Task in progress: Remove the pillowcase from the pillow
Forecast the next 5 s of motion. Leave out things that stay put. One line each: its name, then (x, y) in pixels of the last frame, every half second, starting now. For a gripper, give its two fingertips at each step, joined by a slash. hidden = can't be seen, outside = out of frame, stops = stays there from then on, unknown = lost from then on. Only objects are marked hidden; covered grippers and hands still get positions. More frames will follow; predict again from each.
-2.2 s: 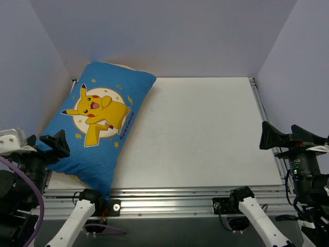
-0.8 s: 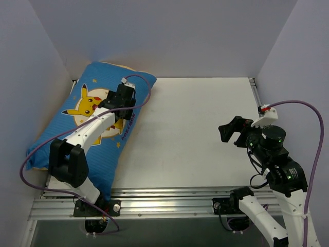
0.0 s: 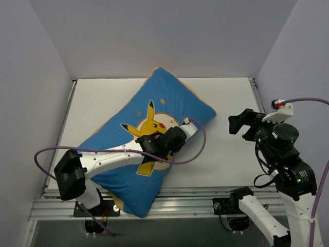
blue Pikachu pillowcase: (148, 140) (158, 138) (156, 129) (156, 122) (151, 126) (146, 130) (144, 127) (137, 120) (132, 115) stops
robot's left gripper: (172, 141)/(172, 141) (144, 137)/(162, 143) (128, 114)/(145, 113) (114, 109)/(132, 106) (120, 132)/(136, 128) (118, 131)/(135, 129) (123, 139)/(138, 135) (131, 130)/(147, 129) (169, 143)/(184, 155) (172, 148)/(182, 157) (174, 152)/(175, 153)
robot's right gripper: (229, 116)/(252, 120) (207, 119)/(227, 121) (184, 145)/(199, 145) (155, 146)/(172, 139) (176, 131)/(194, 128) (168, 133)/(186, 127) (168, 139)/(180, 136) (166, 107)/(178, 105) (198, 122)/(214, 125) (203, 134)/(218, 140) (199, 141)/(214, 145)

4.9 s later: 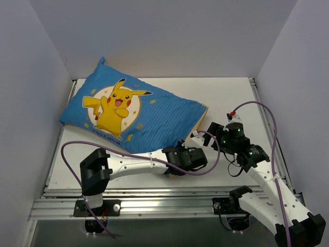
robot's left gripper: (174, 152)/(175, 153) (175, 146)/(175, 146) (173, 143)/(173, 143) (173, 143)/(173, 143) (170, 141)/(170, 141) (171, 136)/(171, 136) (172, 137)/(172, 137) (171, 139)/(171, 139) (171, 140)/(171, 140) (162, 143)/(162, 143) (152, 143)/(152, 143)
robot's right gripper: (200, 139)/(215, 144) (195, 149)/(207, 152) (180, 147)/(191, 150) (175, 141)/(188, 144) (180, 143)/(192, 147) (179, 148)/(191, 151) (175, 138)/(186, 141) (177, 147)/(188, 150) (167, 147)/(178, 150) (167, 149)/(168, 150) (180, 140)/(182, 140)

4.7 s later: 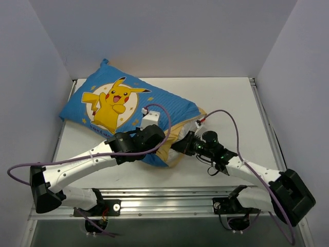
blue Pikachu pillowcase: (131, 112) (136, 115) (135, 114) (132, 111) (131, 110) (132, 111) (131, 111) (133, 111) (138, 110) (141, 111) (143, 113)
white pillow: (133, 113) (138, 116) (136, 114) (133, 112) (132, 111) (133, 112) (132, 112) (135, 112) (141, 112) (145, 115) (147, 118)
robot's left gripper: (151, 143)/(151, 143) (153, 144)/(153, 144) (155, 139)/(173, 141) (163, 151)/(181, 156) (165, 150)/(165, 150) (164, 150)/(164, 150) (164, 150)/(164, 150) (157, 147)/(157, 147) (151, 148)/(151, 148) (154, 137)/(154, 137) (145, 152)/(148, 152)
robot's right gripper: (172, 146)/(173, 146) (181, 141)/(182, 141) (178, 138)/(179, 138) (175, 133)/(177, 134) (175, 136)/(177, 136) (171, 141)/(180, 145) (168, 146)/(178, 149) (171, 148)/(172, 148) (182, 138)/(183, 138) (187, 133)/(189, 133) (188, 152)/(200, 154)

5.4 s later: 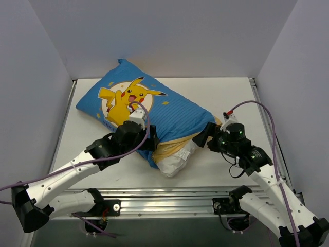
blue Pikachu pillowcase: (143, 112) (143, 112) (143, 112) (141, 111) (136, 109) (137, 112) (137, 116) stops
white pillow: (147, 118) (147, 118) (146, 117) (144, 116) (141, 113) (147, 118) (151, 124) (149, 123) (147, 122) stops
robot's left gripper: (143, 137)/(159, 140) (188, 125)/(200, 138) (196, 125)/(198, 128) (194, 122)/(194, 122) (183, 113)/(183, 113) (163, 91)/(163, 91) (165, 105)/(165, 105) (161, 111)/(178, 117) (151, 144)/(166, 151) (164, 159)/(178, 167) (171, 160)/(183, 167)
robot's right gripper: (193, 139)/(207, 142) (204, 132)/(215, 141) (201, 134)/(211, 142) (192, 130)/(202, 138) (187, 126)/(188, 127) (197, 127)/(198, 127) (202, 140)/(204, 140) (202, 140)/(204, 140) (201, 124)/(210, 128) (202, 138)/(217, 142) (193, 157)/(208, 160)

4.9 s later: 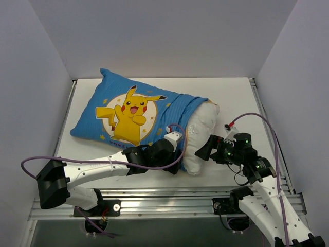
blue Pikachu pillowcase: (137, 116) (137, 116) (137, 116) (137, 115) (148, 111) (148, 109) (148, 108) (167, 108) (199, 108) stops
white pillow: (147, 120) (147, 120) (148, 119) (148, 118) (163, 114) (157, 124) (157, 125) (167, 124) (186, 117) (190, 110) (190, 110)
robot's left gripper: (169, 160)/(181, 167) (171, 160)/(184, 167) (174, 160)/(185, 166) (181, 161)/(181, 161) (164, 145)/(164, 145) (145, 154)/(148, 154) (130, 158)/(146, 156) (131, 143)/(148, 144) (134, 97)/(150, 96) (125, 127)/(141, 123) (136, 140)/(148, 135)
robot's right gripper: (195, 153)/(210, 156) (188, 157)/(201, 161) (190, 156)/(191, 156) (191, 152)/(193, 153) (203, 129)/(205, 129) (195, 152)/(207, 149) (188, 127)/(204, 126) (179, 153)/(186, 150) (161, 140)/(169, 138) (165, 128)/(176, 126) (165, 143)/(176, 140)

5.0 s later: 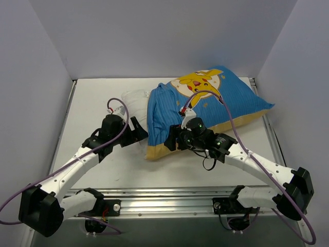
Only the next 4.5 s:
blue Pikachu pillowcase: (200, 109) (202, 108) (203, 108) (205, 106) (210, 105) (206, 109) (206, 110) (208, 110) (212, 114) (210, 115)
white pillow: (190, 110) (191, 110) (191, 109) (189, 110) (184, 116) (181, 125) (181, 127) (181, 128) (178, 127) (172, 125)
robot's left gripper: (136, 139)/(149, 134) (140, 143)/(152, 138) (149, 141)/(149, 141) (141, 130)/(141, 130) (137, 132)/(137, 132) (120, 138)/(132, 130) (129, 125)/(141, 116) (145, 126)/(145, 126) (140, 112)/(140, 112) (124, 106)/(124, 106)
robot's right gripper: (165, 143)/(176, 140) (152, 150)/(165, 145) (152, 151)/(160, 149) (178, 138)/(180, 138) (214, 129)/(216, 130) (204, 119)/(220, 122) (162, 106)/(180, 100) (162, 106)/(165, 104) (205, 87)/(207, 87) (196, 84)/(202, 86)

